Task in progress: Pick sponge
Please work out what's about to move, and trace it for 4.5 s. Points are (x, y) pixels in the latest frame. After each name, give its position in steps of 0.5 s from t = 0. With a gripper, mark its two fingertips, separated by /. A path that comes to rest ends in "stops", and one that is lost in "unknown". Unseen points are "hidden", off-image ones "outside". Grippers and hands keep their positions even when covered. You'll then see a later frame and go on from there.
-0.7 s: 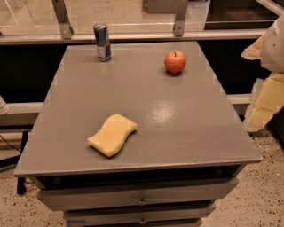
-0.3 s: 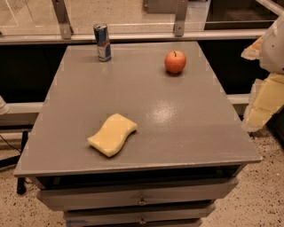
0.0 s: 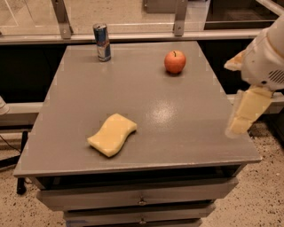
yellow sponge: (112, 135) (112, 135) (112, 135) (112, 135) (112, 135) (112, 133) (111, 131) (118, 120) (125, 110) (130, 102)
robot gripper: (225, 66)/(230, 134) (189, 86)/(194, 146) (166, 92)/(166, 147) (150, 94)/(144, 147) (137, 102)/(128, 155) (126, 108)/(118, 151) (115, 113)/(108, 146) (123, 103)/(116, 134) (130, 92)/(124, 123) (134, 84)/(130, 115)

